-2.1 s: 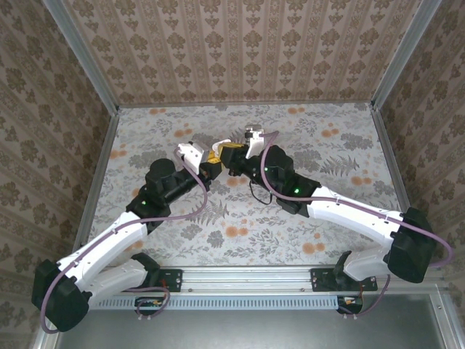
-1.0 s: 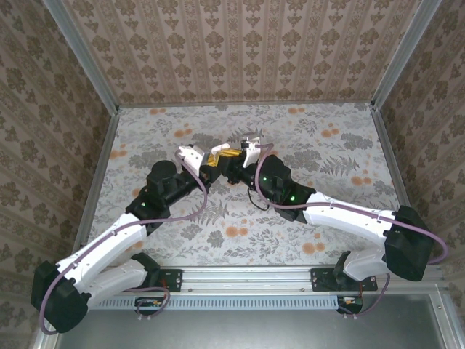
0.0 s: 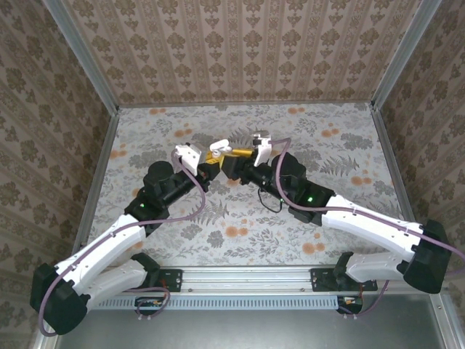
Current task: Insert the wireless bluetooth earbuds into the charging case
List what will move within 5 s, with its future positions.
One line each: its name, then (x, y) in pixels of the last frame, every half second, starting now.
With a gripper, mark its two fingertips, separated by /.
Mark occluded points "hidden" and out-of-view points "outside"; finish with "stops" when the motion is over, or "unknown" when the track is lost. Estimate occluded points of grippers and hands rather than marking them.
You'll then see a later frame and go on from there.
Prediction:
white earbud charging case: (220, 148) (222, 151) hidden (222, 155) (223, 154) (223, 154) (222, 153) (223, 154) (223, 155) (210, 156) (196, 161)
robot's left gripper: (217, 155)/(220, 157) (219, 158)/(222, 160) (220, 161)/(223, 163) (220, 161)/(223, 164) (220, 162)/(223, 164) (220, 162)/(223, 164) (219, 161)/(222, 164) (220, 161)/(223, 164) (221, 162)/(224, 165) (208, 159)/(212, 161) (187, 171)/(190, 173)
robot's right gripper: (222, 155)/(233, 152) (226, 138)/(233, 137) (211, 159)/(213, 158) (217, 158)/(218, 158) (218, 159)/(219, 159) (220, 161)/(220, 160) (223, 157)/(223, 157) (223, 156)/(225, 155) (221, 157)/(222, 157) (228, 149)/(233, 148) (225, 153)/(233, 152)

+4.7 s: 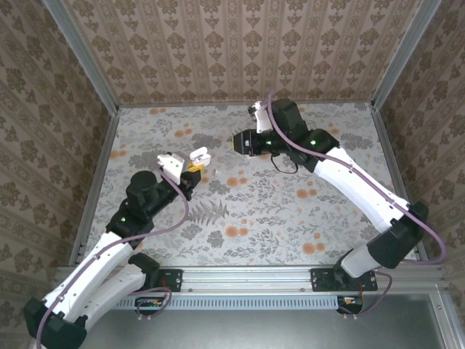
white earbud charging case: (200, 157) (192, 164) (189, 167) (189, 168) (190, 169) (193, 169) (209, 170) (225, 166) (232, 162) stops
robot's left gripper: (197, 163)/(200, 165) (186, 173)/(190, 175) (184, 173)/(187, 175) (185, 175)/(189, 177) (185, 175)/(189, 177) (188, 175)/(192, 177) (204, 174)/(207, 176) (223, 169)/(226, 171) (229, 168)/(231, 170) (232, 164)/(235, 167) (232, 164)/(234, 167)
robot's right gripper: (233, 143)/(240, 142) (217, 156)/(227, 154) (209, 169)/(218, 165) (212, 173)/(220, 169) (216, 173)/(219, 171) (239, 180)/(242, 179) (251, 162)/(255, 163) (252, 149)/(256, 149) (252, 147)/(256, 147) (247, 148)/(250, 148) (242, 146)/(246, 146)

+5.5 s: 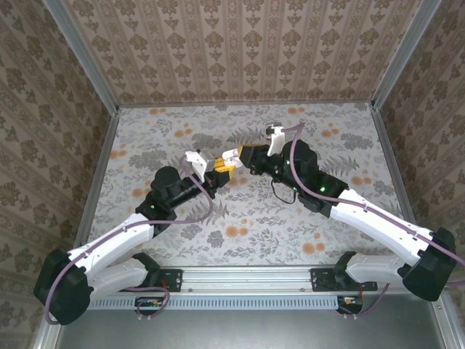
white earbud charging case: (232, 158) (232, 157) (231, 158) (231, 157) (231, 158) (233, 159) (238, 161) (241, 161) (248, 166) (253, 169) (252, 169)
white wireless earbud: (238, 156) (237, 156) (236, 156) (236, 156) (236, 157) (239, 159) (242, 161) (246, 163) (253, 168) (258, 171) hidden
robot's left gripper: (230, 163)/(232, 166) (230, 163)/(232, 166) (229, 163)/(232, 166) (228, 163)/(231, 166) (228, 163)/(231, 166) (232, 166)/(234, 170) (235, 166)/(237, 169) (238, 166)/(239, 169) (248, 171)/(248, 174) stops
robot's right gripper: (240, 148)/(244, 147) (239, 151)/(242, 151) (239, 153)/(242, 153) (237, 155)/(242, 154) (239, 153)/(245, 152) (245, 146)/(250, 145) (243, 162)/(244, 161) (247, 165)/(250, 164) (267, 151)/(270, 151) (258, 157)/(261, 158) (254, 162)/(256, 162)

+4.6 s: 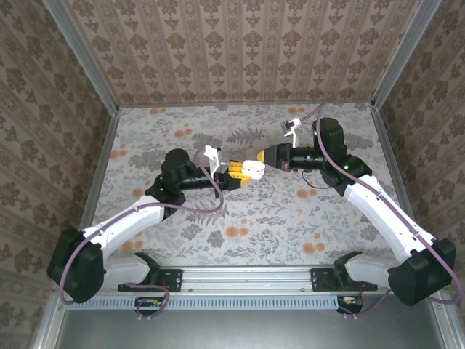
white earbud charging case: (253, 169) (252, 169) (251, 166) (250, 161) (249, 156) (250, 155) (247, 169) (242, 190) (248, 189) (263, 165) (267, 159)
robot's left gripper: (249, 171)/(249, 175) (249, 170)/(250, 174) (246, 158)/(247, 161) (247, 157)/(248, 160) (247, 156)/(248, 159) (243, 153)/(248, 167) (226, 150)/(241, 170) (199, 164)/(220, 175) (189, 169)/(212, 176) stops
robot's right gripper: (257, 157)/(259, 158) (254, 162)/(258, 162) (256, 162)/(262, 160) (254, 158)/(259, 157) (253, 158)/(254, 157) (252, 157)/(254, 157) (249, 169)/(251, 170) (237, 210)/(240, 211) (249, 189)/(252, 191) (269, 161)/(271, 163) (268, 154)/(275, 159)

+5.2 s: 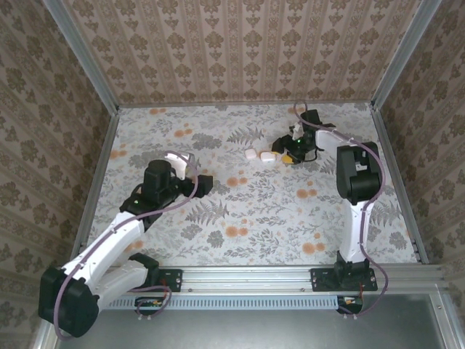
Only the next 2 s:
robot's left gripper: (187, 170)/(210, 176) (169, 164)/(194, 167) (153, 165)/(179, 169) (136, 172)/(162, 172) (144, 164)/(169, 166)
robot's right gripper: (273, 152)/(282, 159) (305, 134)/(328, 139) (324, 163)/(348, 168) (324, 160)/(349, 165) (313, 162)/(338, 163)

